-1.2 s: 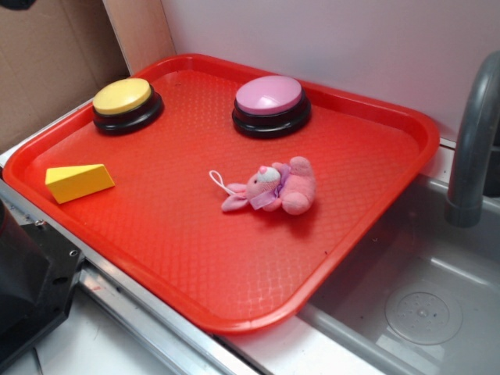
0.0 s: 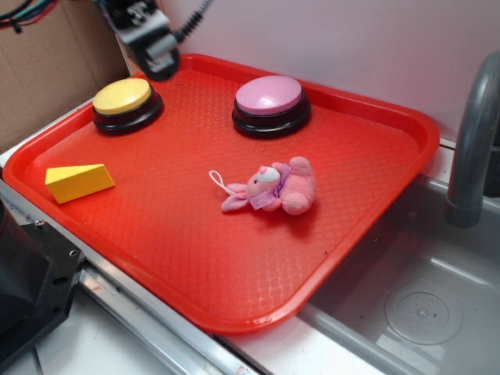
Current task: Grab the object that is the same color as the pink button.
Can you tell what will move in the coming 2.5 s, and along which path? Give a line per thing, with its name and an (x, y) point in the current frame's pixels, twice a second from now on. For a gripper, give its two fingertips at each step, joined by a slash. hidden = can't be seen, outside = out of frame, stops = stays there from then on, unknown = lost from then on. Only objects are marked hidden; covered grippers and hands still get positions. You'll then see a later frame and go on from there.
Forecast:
pink plush bunny: (276, 187) (276, 188) (276, 189) (276, 191) (265, 180) (221, 115)
robot's right gripper: (143, 36)/(173, 68) (255, 97)/(263, 141) (293, 156)/(288, 199) (288, 182)/(279, 222) (276, 186)/(272, 215) (225, 116)/(236, 139)

